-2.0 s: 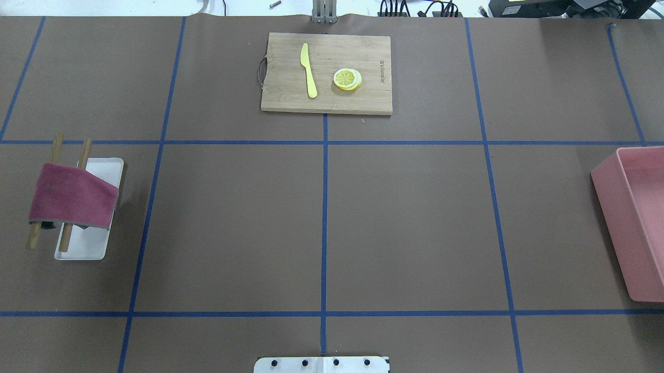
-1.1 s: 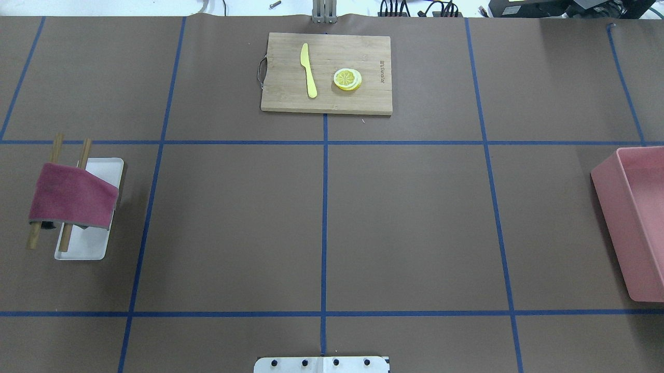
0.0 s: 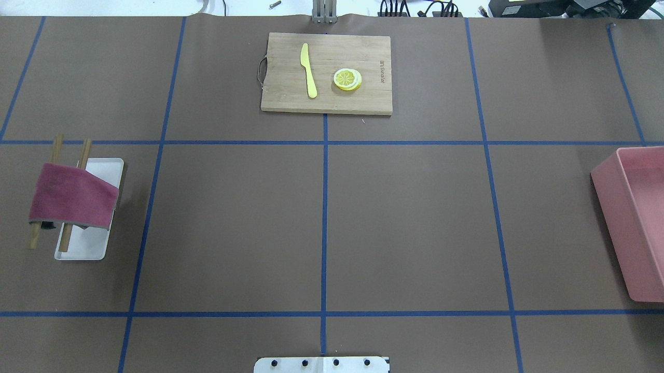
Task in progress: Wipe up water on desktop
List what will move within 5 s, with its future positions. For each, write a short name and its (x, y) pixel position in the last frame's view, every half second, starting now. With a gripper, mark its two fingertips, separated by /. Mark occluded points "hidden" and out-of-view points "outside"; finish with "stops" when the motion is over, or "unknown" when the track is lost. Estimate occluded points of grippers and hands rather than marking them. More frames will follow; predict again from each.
pink cloth: (73, 196) (73, 196) (73, 196) (73, 196) (73, 196) (73, 196) (73, 195) (76, 193) (83, 188) (169, 150) (262, 144)
robot's left gripper: outside outside/(25, 142) (18, 164)/(54, 164) (26, 170)/(56, 171) (30, 174)/(59, 174) (35, 175)/(56, 175) (43, 175)/(50, 175) (42, 175)/(42, 175) (67, 170)/(67, 170) (148, 115)/(148, 114) (245, 120)/(245, 120)
robot's right gripper: outside outside outside outside outside outside outside outside outside outside (639, 165)/(659, 149)

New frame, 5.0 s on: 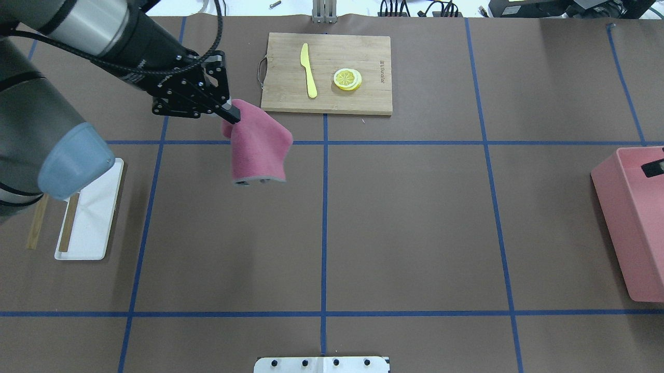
pink cloth: (258, 143) (312, 158) (364, 173) (361, 168) (369, 158) (372, 156) (375, 159) (378, 163) (374, 169) (370, 191) (369, 221)
robot's left gripper: (238, 118)/(238, 118) (332, 139)/(332, 139) (362, 148)/(362, 148) (364, 142)/(364, 142) (370, 128)/(370, 128) (369, 127)/(369, 127) (375, 141)/(376, 140) (382, 145)/(382, 145) (383, 142)/(384, 141) (338, 112)/(360, 84) (278, 82)/(304, 47)
robot's right gripper: (646, 167)/outside (556, 155)/(575, 136) (445, 154)/(470, 132) (375, 179)/(405, 153) (357, 186)/(388, 159) (356, 176)/(389, 150) (359, 164)/(393, 140) (363, 155)/(388, 139) (370, 151)/(372, 150) (368, 164)/(371, 163) (363, 206)/(366, 206)

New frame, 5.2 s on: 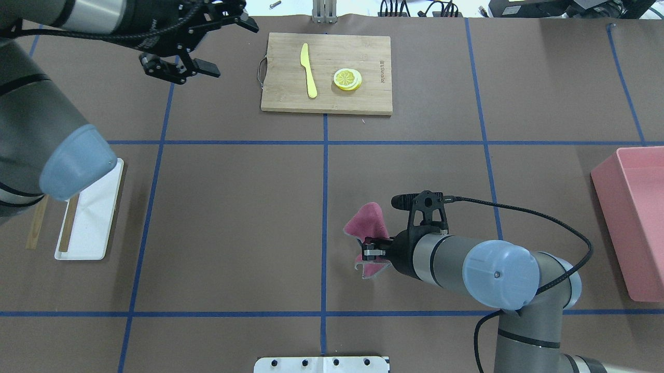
pink cloth: (369, 238) (383, 250) (444, 253) (523, 240) (461, 249) (381, 261) (442, 250) (520, 236) (599, 223) (634, 222) (656, 226)
robot's left gripper: (219, 68)/(252, 29) (114, 50)/(151, 25) (45, 43)/(84, 26) (14, 44)/(55, 32) outside/(33, 40) outside/(0, 55) outside outside outside outside outside
robot's right gripper: (362, 220)/(364, 220) (375, 235)/(377, 235) (436, 236)/(438, 236) (519, 226)/(521, 226) (469, 219)/(472, 219) (367, 239)/(370, 240) (358, 234)/(361, 234) (463, 238)/(466, 237) (565, 219)/(568, 219) outside outside

